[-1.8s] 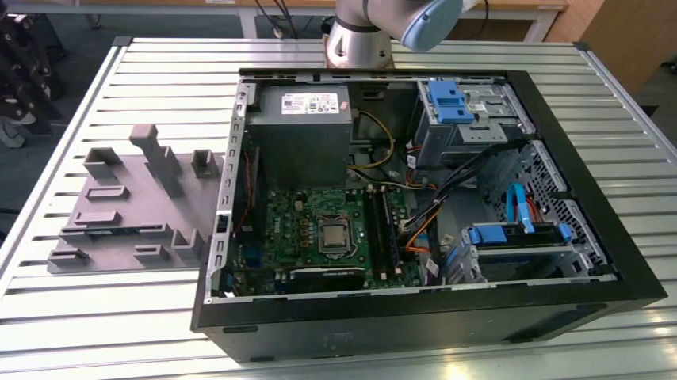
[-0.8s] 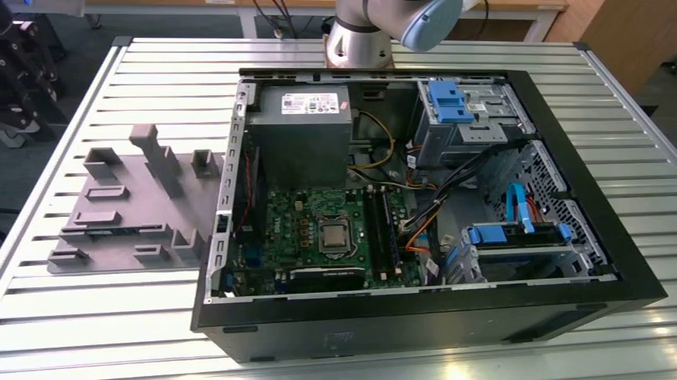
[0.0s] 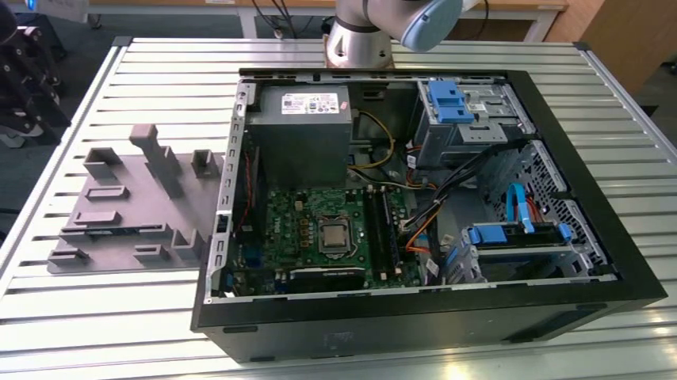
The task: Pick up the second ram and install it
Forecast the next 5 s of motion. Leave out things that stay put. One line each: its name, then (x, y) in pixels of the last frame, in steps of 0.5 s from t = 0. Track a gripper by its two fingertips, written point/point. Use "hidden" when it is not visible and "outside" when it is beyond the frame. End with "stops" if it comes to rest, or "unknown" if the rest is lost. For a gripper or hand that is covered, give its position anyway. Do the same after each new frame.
gripper: (60, 128)/(51, 145) (61, 130)/(52, 147) (62, 131)/(53, 148) (63, 132)/(54, 149) (64, 133)/(55, 150) (65, 134)/(56, 151) stops

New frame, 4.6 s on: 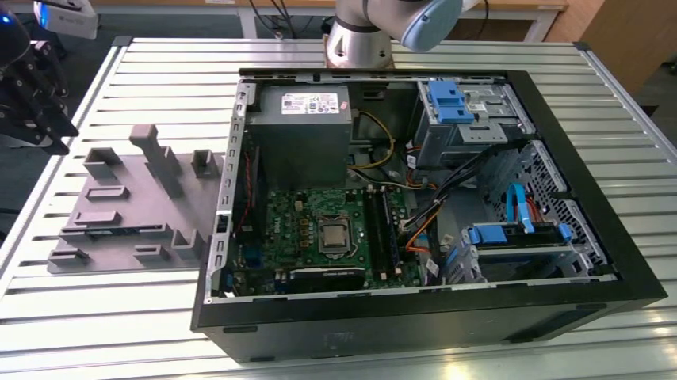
gripper: (68, 138)/(59, 155) (68, 138)/(60, 155) (69, 139)/(61, 156) (70, 140)/(62, 157) (70, 141)/(62, 158) (71, 141)/(62, 158) (72, 142)/(63, 159) (73, 146)/(65, 163) (74, 155)/(66, 172) (77, 162)/(69, 180) (78, 167)/(70, 184)

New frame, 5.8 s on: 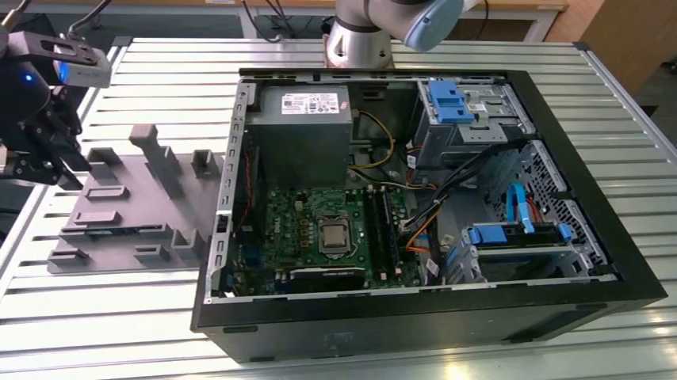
gripper: (81, 172)/(73, 189) (84, 177)/(76, 194) (85, 187)/(77, 204) (87, 194)/(80, 211) (93, 197)/(85, 215) (98, 201)/(91, 218) (98, 201)/(91, 219) (100, 203)/(93, 220) (103, 206)/(96, 224) (106, 209)/(99, 227) (108, 212)/(101, 229)

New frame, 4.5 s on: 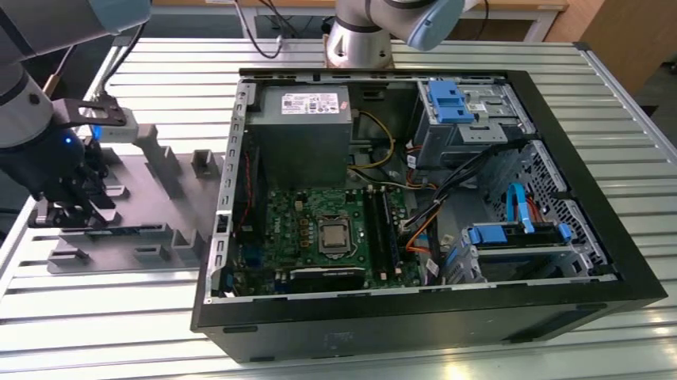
gripper: (106, 209)/(99, 227) (108, 212)/(101, 229) (109, 213)/(103, 230) (110, 215)/(104, 232) (111, 219)/(105, 236) (112, 222)/(106, 239) stops

